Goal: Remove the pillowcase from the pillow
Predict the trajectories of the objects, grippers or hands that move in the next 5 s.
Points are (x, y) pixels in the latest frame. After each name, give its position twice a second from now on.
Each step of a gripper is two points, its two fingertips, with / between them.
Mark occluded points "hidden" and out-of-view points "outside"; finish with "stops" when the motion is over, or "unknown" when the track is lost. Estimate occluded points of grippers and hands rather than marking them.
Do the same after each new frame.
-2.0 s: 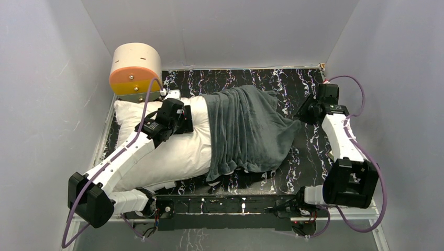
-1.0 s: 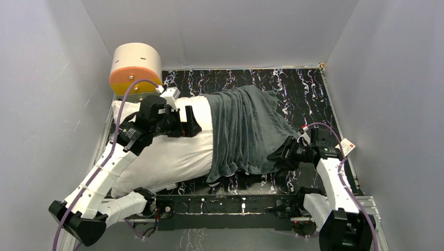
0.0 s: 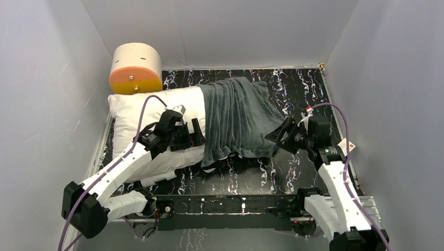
white pillow: (184, 129) (184, 128) (183, 127) (184, 126) (186, 125) (186, 125) (189, 123) (193, 121) (200, 122) (198, 129) (197, 135)
dark grey pillowcase: (239, 120) (239, 120) (239, 118) (241, 116) (243, 117) (243, 118) (246, 114) (250, 112) (254, 116) (251, 127) (248, 137)
robot's left gripper: (186, 145)/(205, 141) (187, 145)/(189, 145) (184, 143)/(185, 143) (184, 144)/(185, 144) (185, 144)/(185, 144) (185, 145)/(186, 145) (185, 144)/(186, 144) (185, 143)/(186, 143) (184, 144)/(185, 144) (176, 97)/(196, 95) (185, 110)/(192, 109)
robot's right gripper: (266, 136)/(276, 144) (252, 147)/(258, 153) (274, 136)/(274, 136) (289, 133)/(289, 133) (288, 128)/(291, 130) (254, 147)/(264, 152) (262, 141)/(262, 141) (291, 134)/(291, 134) (275, 86)/(287, 90) (240, 118)/(247, 118) (243, 130)/(256, 130)

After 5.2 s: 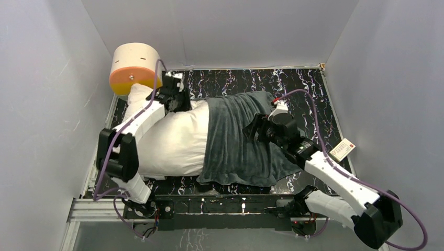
white pillow: (196, 138) (191, 151) (191, 152) (191, 153) (191, 153) (191, 153) (191, 153) (190, 152) (189, 151) (188, 151) (182, 143)
dark grey pillowcase: (247, 141) (249, 150) (249, 151) (250, 152) (250, 153) (250, 155) (251, 156) (250, 152) (249, 150) (248, 150) (245, 139)
robot's left gripper: (185, 111)/(192, 110) (183, 120)/(184, 120) (183, 120)/(184, 120) (180, 121)/(181, 121) (179, 122)/(180, 122) (179, 122)/(180, 121) (183, 121)/(184, 121) (177, 121)/(178, 121) (171, 122)/(172, 122) (163, 119)/(175, 115) (169, 129)/(185, 127)
robot's right gripper: (244, 129)/(257, 130) (267, 99)/(283, 107) (253, 99)/(263, 109) (295, 97)/(295, 97) (283, 90)/(291, 99) (257, 105)/(263, 114) (272, 106)/(272, 106) (285, 99)/(285, 99) (264, 119)/(274, 126) (248, 129)/(248, 129) (251, 108)/(267, 114)

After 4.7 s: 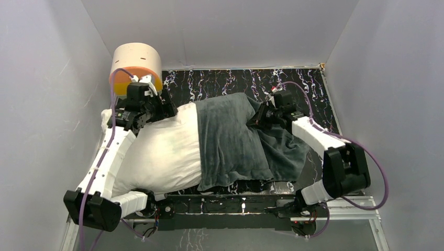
white pillow: (183, 145) (182, 143) (182, 143) (182, 143) (183, 142) (184, 143) (184, 143) (183, 143) (179, 139) (175, 135) (175, 135)
dark grey pillowcase: (246, 141) (245, 138) (245, 137) (246, 135) (246, 130) (249, 134) (247, 137) (246, 139) (247, 127) (245, 119) (245, 119)
robot's left gripper: (160, 114)/(177, 110) (170, 133)/(185, 131) (171, 131)/(185, 128) (172, 131)/(182, 127) (168, 129)/(173, 126) (170, 128)/(174, 126) (169, 128)/(176, 124) (163, 127)/(178, 122) (162, 141)/(177, 137) (185, 148)/(202, 150) (187, 148)/(189, 148)
robot's right gripper: (246, 124)/(247, 125) (260, 105)/(278, 111) (276, 127)/(293, 134) (289, 121)/(289, 121) (319, 92)/(319, 92) (294, 106)/(300, 111) (276, 123)/(285, 130) (213, 166)/(227, 159) (228, 144)/(229, 143) (224, 133)/(238, 130) (228, 148)/(241, 144)

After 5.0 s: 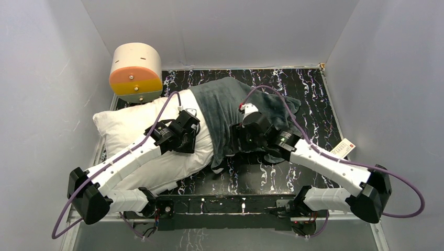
white pillow: (175, 135) (175, 135) (181, 129) (182, 129) (182, 129) (183, 127) (188, 124) (188, 125) (181, 134) (178, 140) (179, 140)
dark grey pillowcase: (245, 119) (245, 119) (251, 113) (252, 113) (253, 112) (254, 111) (260, 110) (266, 112) (263, 125) (262, 132) (260, 132)
robot's left gripper: (186, 147)/(192, 148) (186, 148)/(187, 148) (186, 148)/(187, 148) (189, 144)/(207, 147) (196, 139)/(205, 141) (194, 142)/(195, 142) (189, 142)/(191, 142) (183, 126)/(200, 127) (177, 94)/(198, 95) (178, 106)/(198, 108) (191, 116)/(194, 116)
robot's right gripper: (229, 145)/(243, 141) (242, 141)/(242, 141) (276, 127)/(277, 127) (250, 132)/(263, 133) (252, 136)/(252, 136) (266, 130)/(266, 130) (264, 127)/(270, 127) (240, 83)/(252, 84) (225, 132)/(228, 130) (222, 133)/(228, 131) (225, 123)/(239, 120)

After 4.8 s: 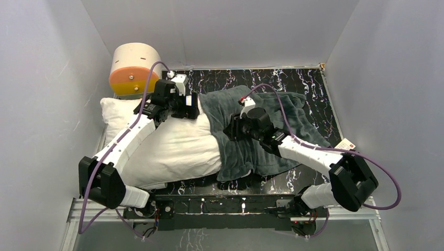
dark grey pillowcase: (261, 132) (258, 131) (258, 136) (259, 139) (261, 140) (262, 142) (264, 142) (263, 143) (266, 143) (270, 141) (271, 141)
robot's left gripper: (180, 111)/(199, 114) (191, 117)/(192, 117) (189, 120)/(190, 120) (190, 119)/(191, 119) (189, 120)/(190, 120) (189, 121)/(190, 121) (189, 121)/(190, 120) (187, 121)/(188, 121) (186, 120)/(188, 120) (183, 119)/(184, 119) (183, 119)/(184, 119)
robot's right gripper: (224, 132)/(230, 130) (236, 96)/(253, 96) (234, 95)/(238, 96) (246, 94)/(246, 94) (243, 81)/(257, 82) (223, 101)/(226, 100) (244, 96)/(244, 96) (249, 94)/(263, 93) (231, 135)/(240, 133) (265, 127)/(265, 127) (244, 139)/(257, 137)

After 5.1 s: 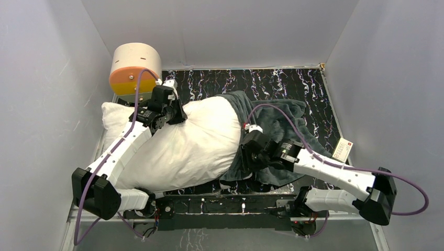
white pillow: (178, 144) (178, 143) (178, 143) (178, 141) (181, 141) (182, 142) (182, 142) (184, 144) (187, 145) (182, 141) (177, 138)
dark grey pillowcase: (271, 141) (269, 136) (268, 136) (269, 130) (276, 129) (280, 130) (280, 129) (283, 130) (286, 134) stops
robot's left gripper: (184, 117)/(185, 116) (181, 115)/(182, 115) (180, 115)/(182, 115) (180, 115)/(181, 115) (177, 116)/(183, 115) (178, 100)/(197, 102) (204, 115)/(212, 117) (206, 122)/(207, 122) (200, 113)/(201, 113) (189, 106)/(190, 106) (188, 106)/(189, 106)
robot's right gripper: (242, 167)/(251, 165) (279, 149)/(279, 149) (249, 148)/(263, 150) (259, 154)/(259, 154) (281, 142)/(284, 143) (266, 114)/(280, 119) (243, 105)/(244, 105) (277, 88)/(277, 88) (274, 113)/(274, 113) (248, 142)/(263, 143) (277, 131)/(277, 131)

